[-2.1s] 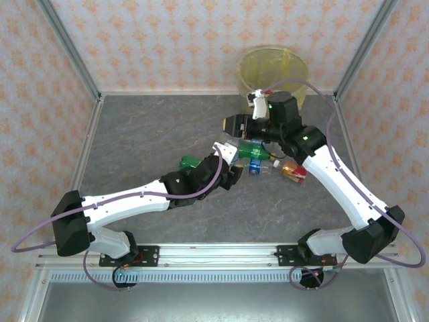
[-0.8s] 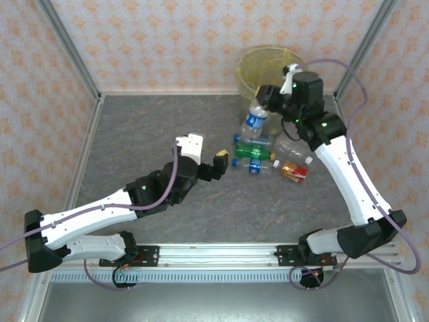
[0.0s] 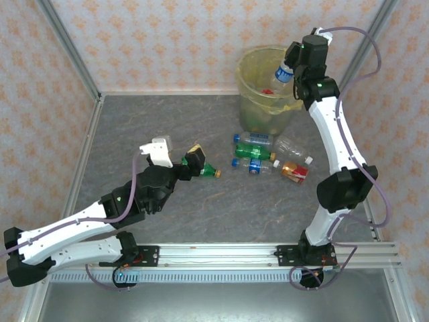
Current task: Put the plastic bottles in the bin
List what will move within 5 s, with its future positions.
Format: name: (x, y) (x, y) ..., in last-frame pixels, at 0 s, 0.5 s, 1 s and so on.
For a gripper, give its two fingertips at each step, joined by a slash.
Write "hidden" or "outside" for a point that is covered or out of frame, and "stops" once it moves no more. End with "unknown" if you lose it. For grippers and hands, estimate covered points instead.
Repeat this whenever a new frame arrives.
clear bottle with blue label: (284, 73) (271, 93) (263, 90) hidden hidden hidden hidden hidden hidden hidden hidden
green plastic bottle: (199, 167) (199, 167) (199, 167) (199, 167) (199, 167) (199, 167) (199, 167) (199, 167) (199, 166) (197, 160) (196, 157)
robot's left gripper: (171, 147)/(198, 146) (166, 148)/(193, 145) (167, 148)/(193, 141) (176, 158)/(196, 146) (191, 174)/(206, 159) (202, 179)/(214, 164) (205, 183)/(217, 169) (208, 180)/(219, 167) (207, 179)/(215, 171) (200, 175)/(208, 167) (201, 173)/(207, 168)
robot's right gripper: (295, 47)/(301, 51) (286, 48)/(305, 59) (289, 55)/(314, 68) (279, 89)/(302, 98) (279, 103)/(302, 111) (282, 102)/(305, 110) (281, 105)/(304, 114) stops

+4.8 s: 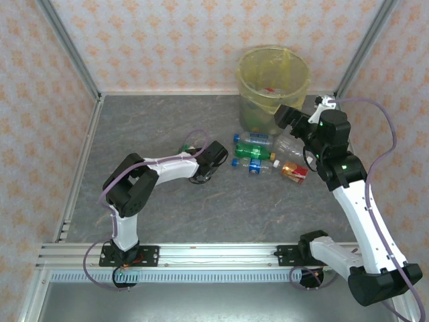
green plastic bottle: (196, 159) (195, 151) (210, 136) (217, 130) (222, 131) (227, 130) (248, 101) (286, 63) (285, 75) (280, 91) (280, 91)
robot's left gripper: (202, 173)/(207, 168) (200, 166)/(206, 162) (211, 155)/(219, 154) (213, 148)/(221, 151) (217, 147)/(225, 150) (216, 145)/(228, 151) (197, 133)/(225, 142) (170, 134)/(199, 136) (155, 138)/(182, 137) (158, 140)/(186, 139) (177, 143)/(205, 144)
robot's right gripper: (281, 108)/(304, 116) (280, 108)/(303, 116) (267, 99)/(285, 104) (234, 107)/(248, 109) (217, 120)/(231, 120) (219, 119)/(229, 119) (247, 87)/(258, 89) (286, 47)/(300, 53) (283, 61)/(298, 65) (278, 65)/(304, 73) (292, 80)/(319, 90)

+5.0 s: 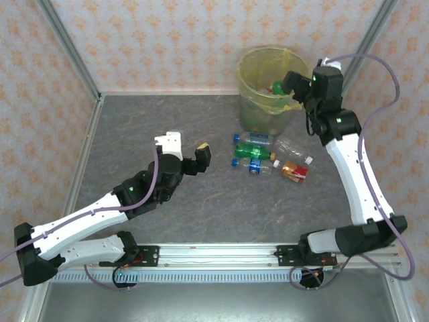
clear bottle with blue label: (253, 166) (253, 166) (253, 166) (253, 166) (253, 166) (261, 154) (274, 135) (287, 115) (297, 72) (276, 58) (266, 64)
robot's left gripper: (176, 143)/(204, 144) (193, 147)/(219, 150) (198, 148)/(223, 151) (201, 149)/(226, 153) (200, 149)/(225, 153) (198, 148)/(223, 152) (196, 149)/(221, 152) (185, 142)/(211, 143) (160, 130)/(187, 126) (144, 133)/(171, 126) (135, 136)/(162, 128)
robot's right gripper: (292, 77)/(319, 88) (285, 127)/(304, 139) (274, 150)/(279, 166) (264, 154)/(265, 171) (260, 159)/(261, 175) (257, 159)/(259, 173) (263, 158)/(265, 170) (285, 120)/(290, 132) (300, 66)/(309, 77) (277, 48)/(288, 57) (263, 52)/(277, 61)

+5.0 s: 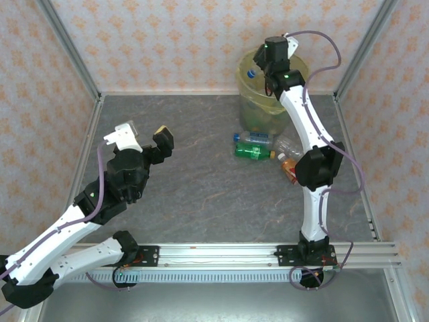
clear bottle with blue label: (266, 64) (265, 75) (269, 80) stops
orange bottle with red label: (292, 169) (292, 169) (292, 169) (292, 169) (292, 169) (290, 169) (289, 170) (279, 175) (278, 176) (281, 169) (289, 154)
robot's left gripper: (135, 136)/(162, 128) (136, 138)/(163, 129) (140, 140)/(167, 133) (174, 139)/(200, 139) (187, 139)/(212, 141) (183, 137)/(208, 138) (180, 136)/(206, 138) (183, 138)/(209, 140) (179, 136)/(205, 138) (173, 139)/(199, 140) (175, 140)/(201, 141)
robot's right gripper: (263, 52)/(277, 61) (258, 48)/(280, 62) (264, 44)/(287, 59) (278, 77)/(302, 91) (280, 126)/(305, 135) (276, 151)/(298, 158) (276, 158)/(295, 165) (270, 166)/(287, 174) (274, 165)/(290, 173) (274, 169)/(286, 174) (280, 154)/(291, 161)

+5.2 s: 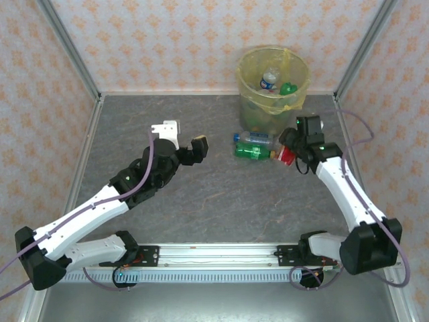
orange bottle with red label: (292, 148) (303, 93) (294, 71) (285, 57) hidden (286, 79) stops
robot's left gripper: (175, 136)/(202, 137) (155, 117)/(184, 112) (144, 123)/(173, 117) (140, 126)/(169, 119) (143, 127)/(171, 121) (150, 129)/(178, 125) (177, 133)/(203, 133) (186, 135)/(212, 136) (180, 132)/(205, 132) (169, 133)/(195, 131) (169, 134)/(195, 131)
robot's right gripper: (286, 137)/(298, 144) (305, 77)/(317, 86) (300, 49)/(312, 59) (291, 37)/(302, 46) (276, 33)/(298, 47) (278, 38)/(302, 52) (287, 76)/(311, 90) (272, 110)/(296, 118) (251, 136)/(273, 139) (247, 142)/(268, 145) (243, 146)/(264, 148)

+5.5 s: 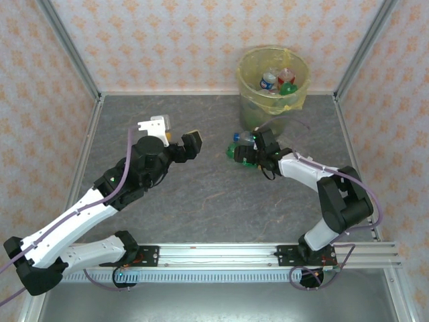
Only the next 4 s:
green plastic bottle: (244, 156) (240, 161) (236, 164) (236, 164) (238, 163) (237, 159) (234, 132) (251, 86) (272, 62)
robot's left gripper: (169, 134)/(195, 132) (171, 135)/(197, 132) (171, 135)/(197, 133) (171, 135)/(197, 133) (172, 135)/(198, 133) (174, 135)/(199, 133) (170, 132)/(196, 129) (164, 129)/(189, 124) (173, 123)/(199, 120)
robot's right gripper: (239, 154)/(260, 155) (238, 164)/(259, 164) (233, 170)/(251, 169) (235, 177)/(249, 176) (239, 179)/(248, 178) (240, 176)/(246, 175) (235, 154)/(241, 153) (244, 107)/(251, 107) (269, 82)/(276, 83)

